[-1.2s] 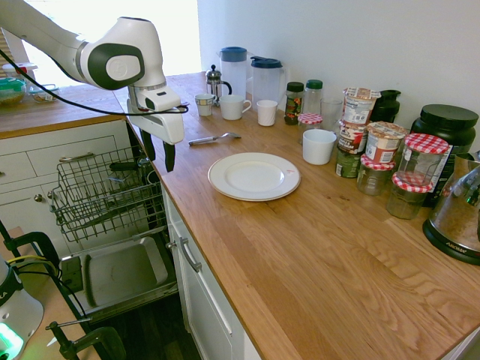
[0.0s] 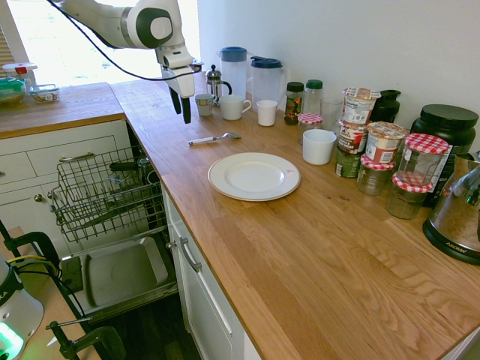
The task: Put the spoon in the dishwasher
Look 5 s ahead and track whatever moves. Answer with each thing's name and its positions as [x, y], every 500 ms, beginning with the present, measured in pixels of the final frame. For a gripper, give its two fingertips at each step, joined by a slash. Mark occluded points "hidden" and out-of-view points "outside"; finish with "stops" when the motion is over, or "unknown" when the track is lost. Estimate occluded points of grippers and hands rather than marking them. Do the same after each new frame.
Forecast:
metal spoon: [215, 139] [215, 139] [215, 139] [215, 139] [215, 139] [215, 139] [215, 139] [216, 139] [209, 128] [170, 120] [118, 125]
gripper: [188, 122]/[180, 114] [209, 129]/[204, 121] [217, 140]/[213, 132] [220, 143]/[216, 135] [219, 144]/[214, 136] [218, 145]/[214, 136] [218, 144]/[215, 138] [217, 142]/[216, 140] [215, 132]/[214, 132] [178, 114]/[177, 114] [123, 124]/[123, 123]

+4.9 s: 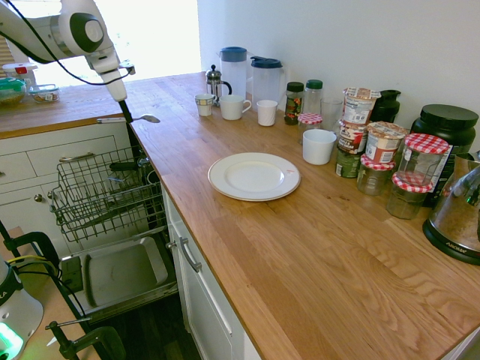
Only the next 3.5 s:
metal spoon: [129, 119] [97, 137] [88, 148] [92, 176] [100, 195] [104, 206] [103, 212] [102, 215]
gripper: [135, 119]/[135, 118] [103, 133]/[102, 133] [89, 149]/[89, 149] [94, 177]/[94, 176] [104, 194]/[103, 194] [110, 206]/[110, 206] stops

